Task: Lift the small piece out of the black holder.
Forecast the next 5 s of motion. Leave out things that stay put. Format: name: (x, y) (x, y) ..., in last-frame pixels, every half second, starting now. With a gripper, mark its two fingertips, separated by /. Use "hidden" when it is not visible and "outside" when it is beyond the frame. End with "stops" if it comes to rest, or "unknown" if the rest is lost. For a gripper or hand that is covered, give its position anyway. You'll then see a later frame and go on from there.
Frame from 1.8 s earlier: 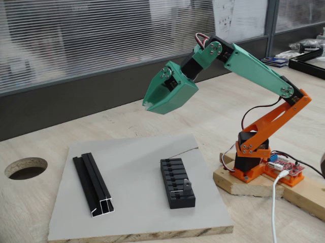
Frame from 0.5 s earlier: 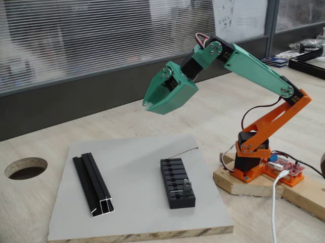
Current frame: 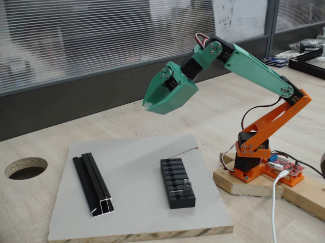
gripper: (157, 119)/(154, 119) (156, 122)/(154, 121) (161, 139)/(158, 138) (174, 161)/(170, 160) (217, 166)/(214, 166) (229, 167)/(225, 168) (234, 170)/(230, 170) (234, 169)/(230, 170) (234, 170)/(230, 170) (226, 181)/(207, 183) (217, 186)/(197, 186)

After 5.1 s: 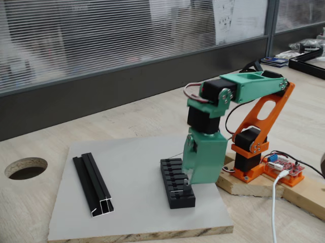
gripper: (216, 188)/(196, 188) (215, 190)/(196, 192) (213, 189)/(194, 189) (212, 188)/(193, 190) (212, 188)/(193, 190) (212, 188)/(193, 189) (213, 193)/(194, 194) stops

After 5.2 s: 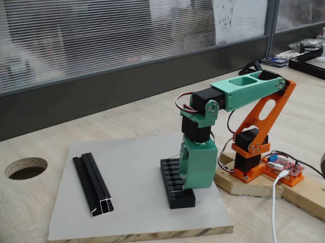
small metal L-bracket: (183, 189) (183, 190) (183, 191) (180, 188) (172, 174) (159, 144) (147, 102) (146, 87) stops
gripper: (212, 193)/(192, 194) (211, 192)/(205, 193) (209, 190)/(209, 190) (207, 189)/(207, 189) (200, 180)/(200, 180) (181, 155)/(181, 155) (166, 116)/(166, 116) (164, 105)/(164, 105) stops

